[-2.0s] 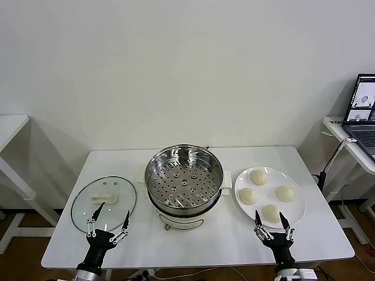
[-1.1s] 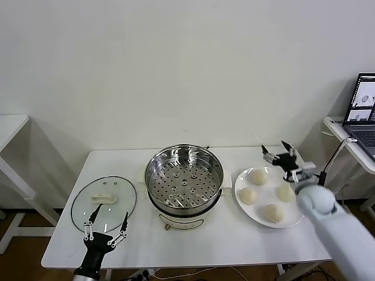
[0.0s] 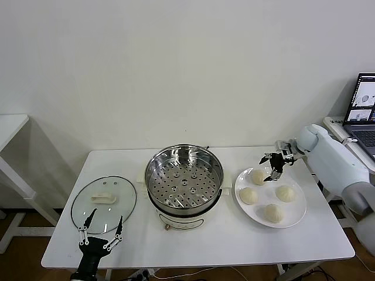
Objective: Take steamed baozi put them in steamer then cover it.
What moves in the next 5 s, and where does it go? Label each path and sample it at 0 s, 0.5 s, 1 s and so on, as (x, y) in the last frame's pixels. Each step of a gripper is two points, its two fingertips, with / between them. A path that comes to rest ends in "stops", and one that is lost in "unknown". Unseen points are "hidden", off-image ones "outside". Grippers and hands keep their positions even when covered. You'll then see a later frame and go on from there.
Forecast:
white baozi: (259, 177) (259, 177) (257, 172) (239, 150) (210, 145) (191, 159) (183, 167) (181, 169) stops
robot's right gripper: (263, 166)/(268, 184) (260, 170)/(266, 186) (258, 169)/(264, 182) (234, 142)/(245, 154) (195, 143)/(212, 150) (183, 163)/(201, 166) (176, 166)/(194, 168) (175, 164)/(196, 167) (209, 144)/(227, 157) (245, 167)/(256, 184) (248, 184)/(257, 201)

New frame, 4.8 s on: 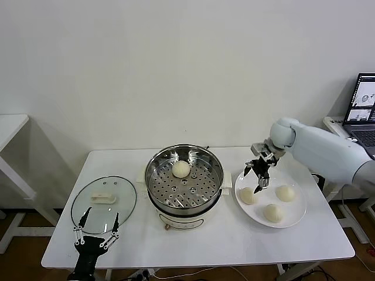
white baozi: (248, 196) (248, 196) (240, 179) (231, 159) (201, 167) (171, 180) (165, 188) stops
robot's left gripper: (89, 209)/(118, 215) (88, 210)/(116, 215) (87, 207)/(116, 213) (90, 204)/(119, 210) (90, 202)/(119, 208) (89, 201)/(118, 206) (87, 202)/(117, 207) (86, 201)/(116, 206) (88, 201)/(118, 206) (87, 202)/(116, 207) (82, 202)/(113, 206)
robot's right gripper: (248, 178)/(258, 196) (247, 187)/(255, 205) (249, 183)/(255, 197) (230, 151)/(240, 164) (189, 162)/(201, 175) (168, 177)/(179, 190) (163, 182)/(174, 196) (169, 169)/(185, 186) (233, 162)/(248, 179) (271, 191)/(286, 209) (273, 202)/(286, 221)

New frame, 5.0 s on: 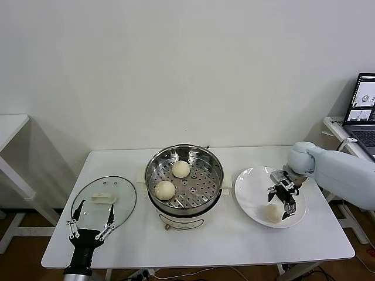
white baozi: (273, 213) (273, 213) (241, 190) (208, 168) (195, 181) (190, 196) (189, 199) stops
robot's right gripper: (273, 202)/(286, 221) (273, 206)/(282, 220) (252, 170)/(263, 183) (202, 157)/(219, 164) (186, 186)/(204, 185) (184, 198)/(202, 194) (182, 193)/(206, 189) (212, 146)/(232, 158) (276, 153)/(286, 171) (289, 175)/(297, 194) (287, 184)/(294, 202)

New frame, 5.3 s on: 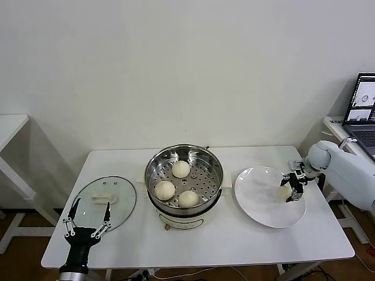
white baozi: (285, 193) (281, 184) (241, 152) (209, 162) (203, 173) (202, 176) (202, 180) stops
robot's left gripper: (78, 200)/(109, 204) (78, 199)/(109, 202) (81, 197)/(112, 200) (81, 196)/(112, 200) (80, 196)/(111, 200) (78, 196)/(109, 199) (77, 194)/(108, 198) (72, 181)/(106, 186) (69, 171)/(103, 178) (76, 178)/(100, 189) (91, 194)/(101, 207)
robot's right gripper: (285, 187)/(290, 202) (279, 178)/(284, 191) (238, 148)/(245, 162) (208, 157)/(217, 171) (202, 169)/(212, 182) (199, 169)/(212, 184) (194, 162)/(208, 180) (187, 116)/(184, 140) (249, 111)/(227, 122) (279, 158)/(255, 160) (287, 179)/(263, 178)

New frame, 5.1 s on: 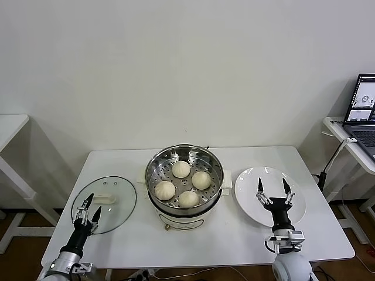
glass lid with white handle: (104, 204) (104, 204) (104, 204) (104, 203) (98, 198) (100, 180) (127, 155) (173, 164) (184, 170) (184, 174) (184, 175)
robot's left gripper: (93, 195)/(101, 208) (98, 189)/(103, 202) (100, 183)/(104, 196) (101, 184)/(104, 193) (100, 186)/(100, 188) (78, 158)/(80, 159) (119, 135)/(121, 137) (167, 144)/(168, 146) (181, 148)/(182, 150) (182, 153)/(182, 155) (183, 156)/(183, 158)
robot's right gripper: (286, 181)/(262, 180) (285, 187)/(261, 186) (285, 188)/(261, 187) (285, 187)/(261, 186) (283, 186)/(259, 185) (284, 184)/(260, 184) (285, 184)/(261, 184) (287, 187)/(263, 186) stops

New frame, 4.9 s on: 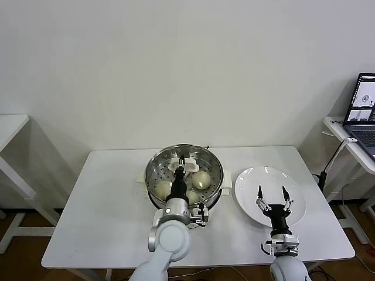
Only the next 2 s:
robot's left gripper: (183, 155)/(183, 157) (183, 157)/(184, 159) (182, 154)/(182, 164) (167, 152)/(174, 171) (114, 145)/(139, 158)

